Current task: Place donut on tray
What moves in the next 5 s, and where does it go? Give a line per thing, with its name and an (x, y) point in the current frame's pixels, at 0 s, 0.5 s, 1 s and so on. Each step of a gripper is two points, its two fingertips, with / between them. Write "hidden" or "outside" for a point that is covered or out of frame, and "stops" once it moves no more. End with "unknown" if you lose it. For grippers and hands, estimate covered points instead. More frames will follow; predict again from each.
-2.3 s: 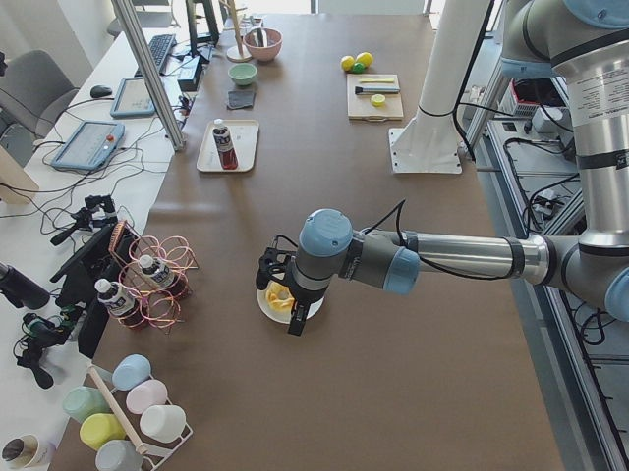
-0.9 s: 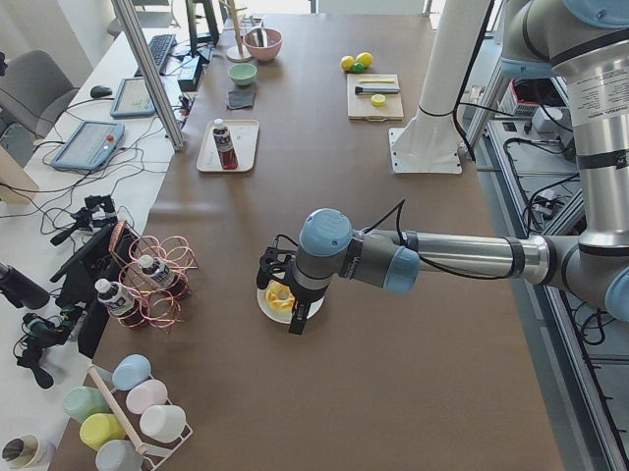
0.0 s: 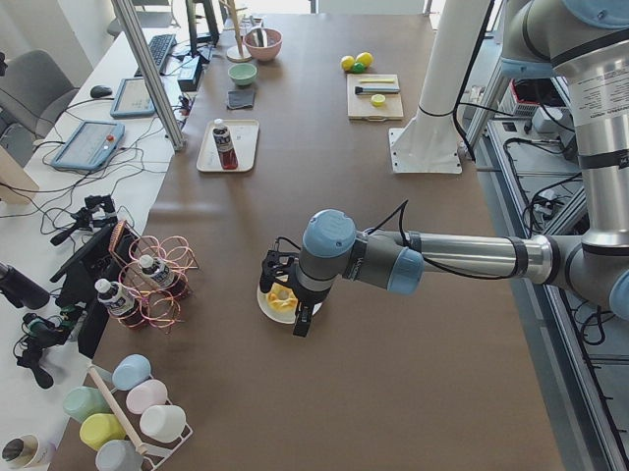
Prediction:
robot's left gripper: (298, 330)/(304, 295) (297, 329)/(304, 295) (298, 328)/(305, 294) (298, 328)/(305, 294) (298, 327)/(305, 293) (297, 326)/(305, 291) (297, 324)/(304, 290) (297, 324)/(305, 290) (297, 328)/(304, 295) (281, 337)/(290, 307) (282, 336)/(289, 307)

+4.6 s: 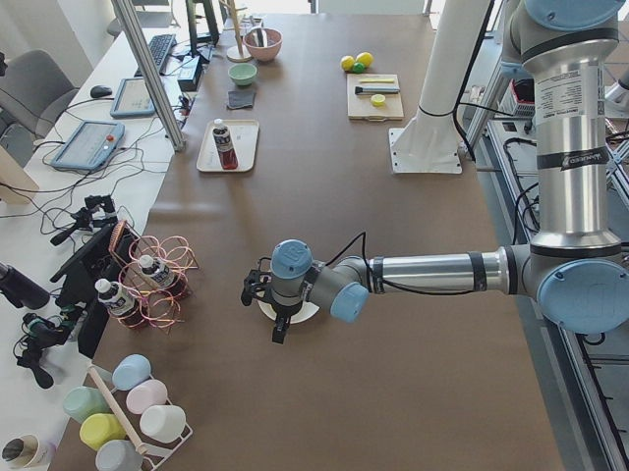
cream round plate: (290, 295) (290, 295) (291, 295) (292, 295) (293, 294) (286, 262) (273, 216) (276, 175) (293, 140) (304, 115) (302, 109)
yellow twisted donut: (282, 295) (282, 295) (283, 295) (284, 295) (285, 294) (278, 263) (266, 217) (270, 177) (288, 143) (299, 118) (298, 112)
robot's left gripper: (280, 337)/(289, 307) (282, 336)/(289, 308) (285, 336)/(291, 311) (287, 333)/(291, 315) (289, 327)/(291, 318) (284, 307)/(284, 307) (262, 245)/(262, 244) (287, 185)/(287, 185) (308, 148)/(308, 147) (314, 131)/(314, 130) (312, 120)/(312, 119)
robot's right gripper: (307, 1)/outside (308, 2)/outside (308, 3)/outside (308, 4)/outside (308, 4)/outside (308, 4)/outside (306, 6)/outside (300, 21)/(299, 14) (297, 41)/(298, 35) (300, 63)/(303, 57) (306, 80)/(310, 74)

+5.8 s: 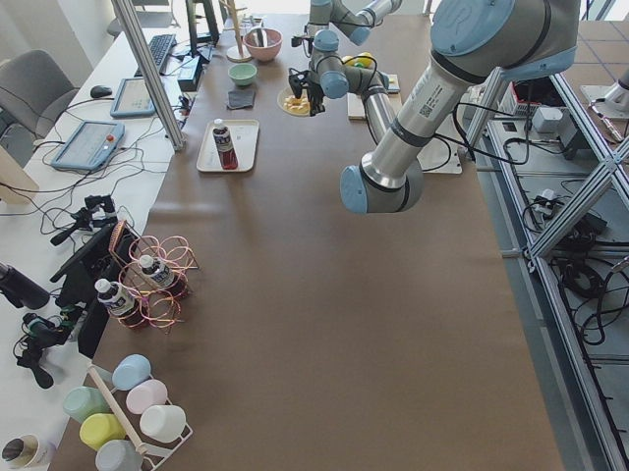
cream round plate: (300, 100) (301, 99) (302, 99) (303, 98) (288, 104) (267, 112) (246, 120) (236, 126) (230, 131) stops
yellow twisted donut: (296, 102) (297, 101) (298, 100) (299, 99) (283, 105) (262, 113) (240, 122) (231, 127) (225, 132) (225, 136) (225, 138)
robot's left gripper: (312, 116)/(311, 116) (312, 115)/(312, 115) (312, 114)/(312, 113) (313, 116)/(311, 111) (312, 124)/(304, 106) (311, 132)/(302, 114) (309, 141)/(300, 122) (310, 148)/(300, 129) (308, 150)/(300, 131) stops
robot's right gripper: (311, 87)/(316, 83) (313, 88)/(315, 86) (314, 87)/(314, 87) (315, 87)/(315, 86) (306, 89)/(306, 88) (277, 98)/(278, 98) (258, 107)/(259, 106) (250, 113)/(250, 113) (247, 120)/(247, 120) (249, 125)/(250, 125) (241, 123)/(250, 121)

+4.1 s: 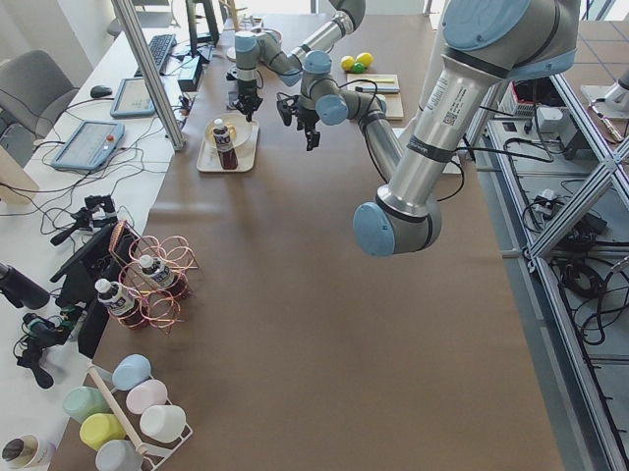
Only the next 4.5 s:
robot's left gripper: (308, 150)/(299, 132) (307, 151)/(298, 132) (305, 151)/(296, 133) (298, 156)/(292, 137) (283, 180)/(286, 161) (266, 229)/(275, 206) (266, 281)/(278, 252) (276, 306)/(288, 274) stops
robot's right gripper: (247, 121)/(248, 120) (249, 125)/(250, 125) (239, 122)/(250, 119) (237, 98)/(252, 90) (257, 65)/(264, 56) (274, 35)/(276, 26) (285, 16)/(285, 7) (291, 6)/outside (295, 1)/outside (296, 2)/outside

